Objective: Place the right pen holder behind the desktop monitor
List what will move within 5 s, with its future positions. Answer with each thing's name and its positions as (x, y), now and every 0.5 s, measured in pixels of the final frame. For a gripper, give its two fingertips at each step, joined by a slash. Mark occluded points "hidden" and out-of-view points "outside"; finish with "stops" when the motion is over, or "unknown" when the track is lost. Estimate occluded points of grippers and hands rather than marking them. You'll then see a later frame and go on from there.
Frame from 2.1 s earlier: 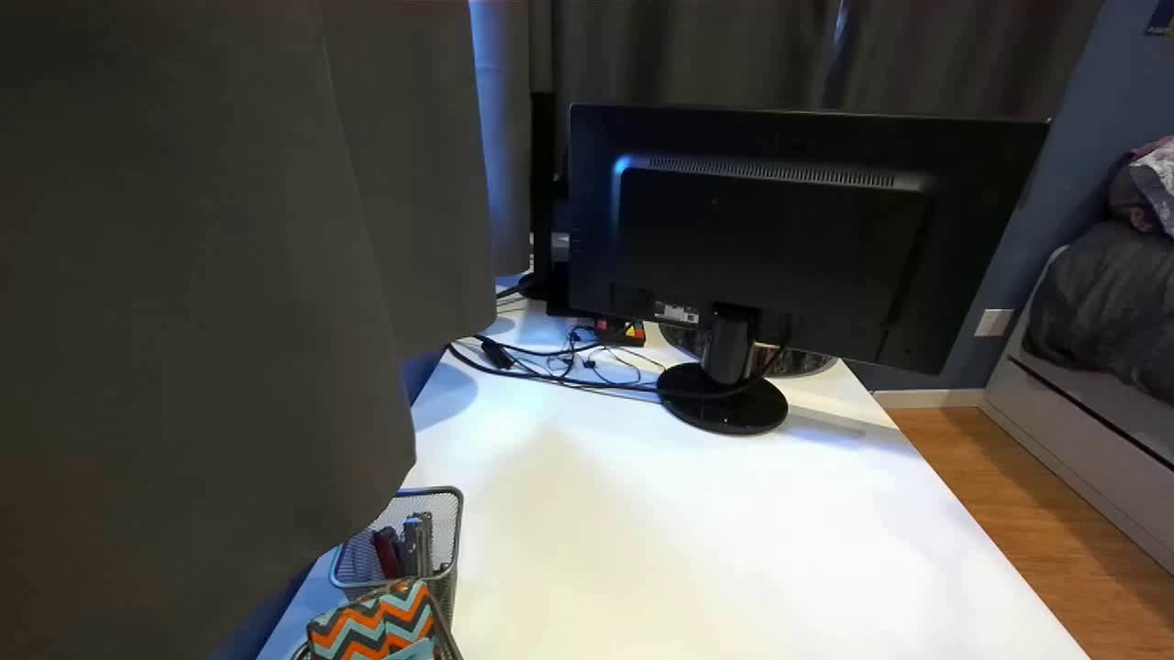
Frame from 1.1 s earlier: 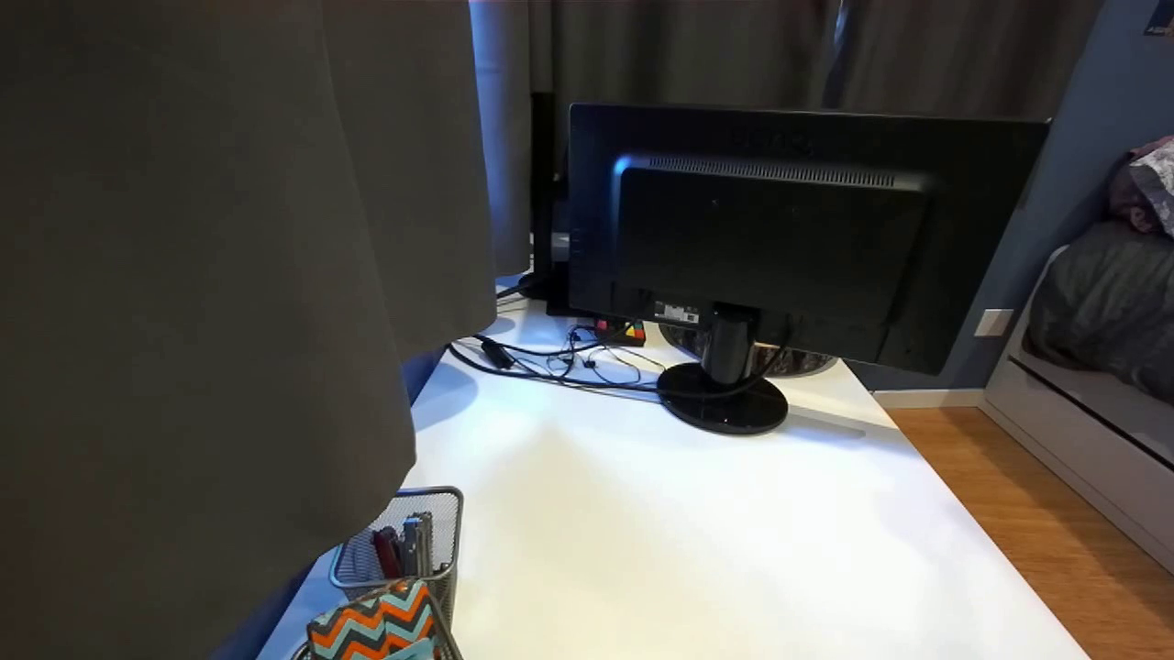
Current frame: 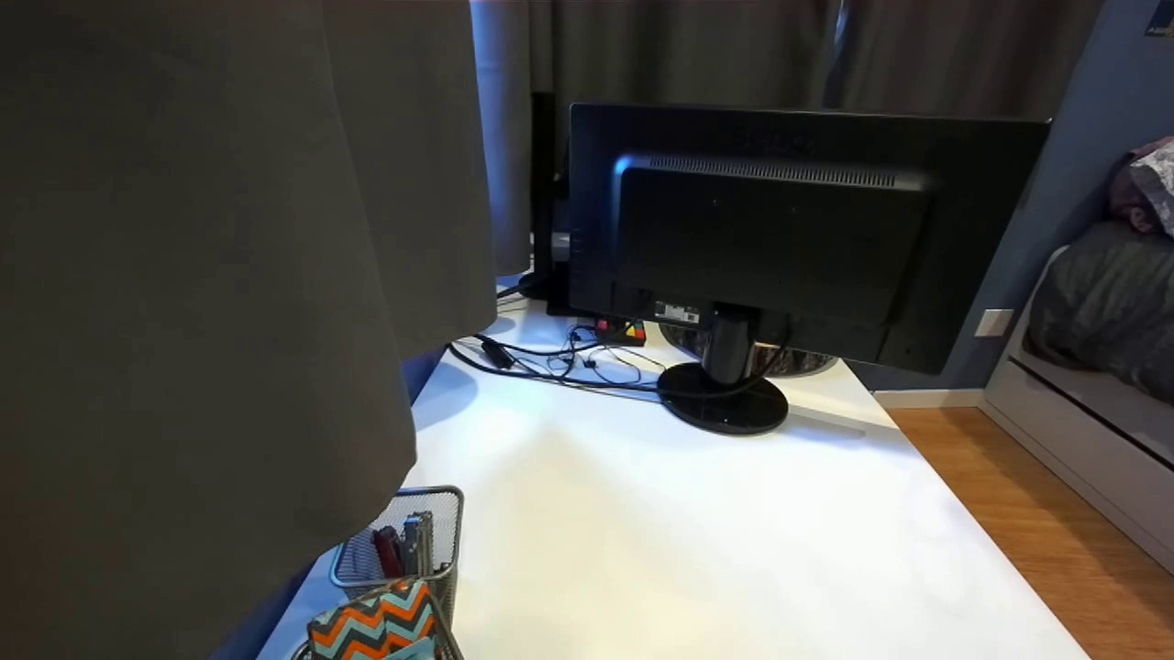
gripper: outside outside (1154, 250)/outside (845, 368)/(809, 399) (833, 345)/(787, 376) (749, 396)/(705, 436) (717, 403)/(673, 445) (596, 384)/(547, 421) (493, 472)/(441, 524) (438, 472)/(372, 527) (453, 445)/(392, 497)

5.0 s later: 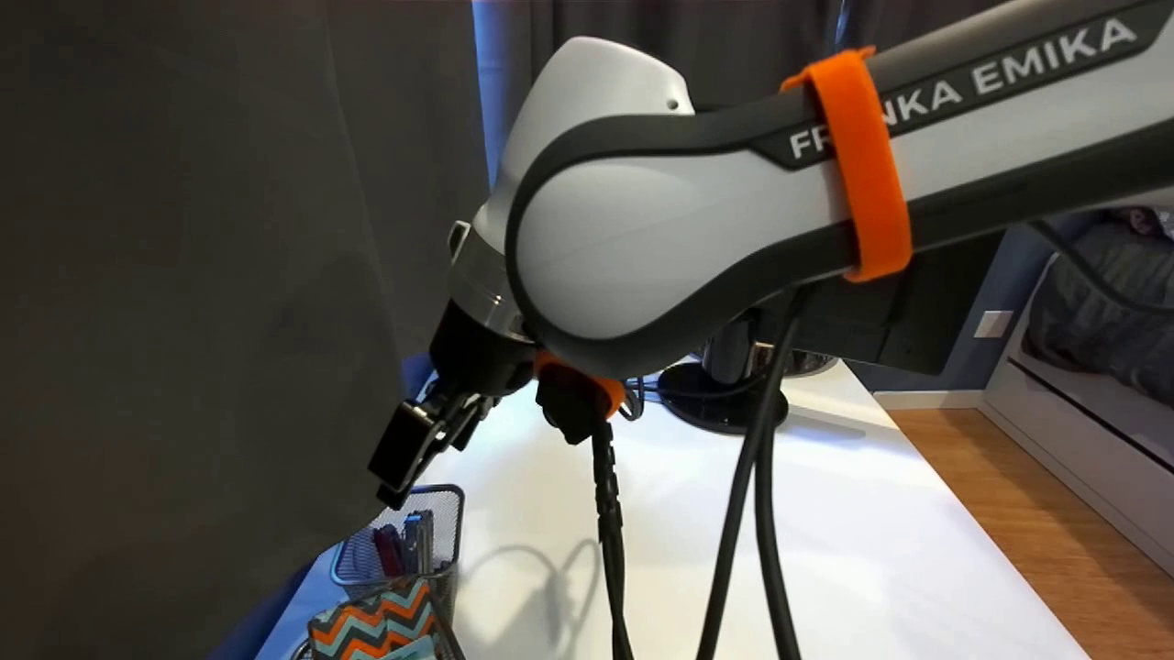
square mesh pen holder: (400, 557) (400, 557) (403, 557) (423, 557) (454, 544) (507, 473) (576, 436) (631, 436) (709, 411) (728, 425) (717, 432)
holder with zigzag-patterned pouch: (376, 631) (376, 631) (376, 630) (384, 632) (407, 642) stops
gripper: (453, 445)/(392, 497) (488, 457)/(434, 510) (485, 483)/(436, 524) (478, 506)/(462, 520) (468, 489)/(461, 494) (534, 421)/(528, 423) (605, 395)/(599, 396) (655, 401)/(650, 401) (755, 371)/(749, 371) (752, 397)/(746, 397) (743, 400)/(738, 400)

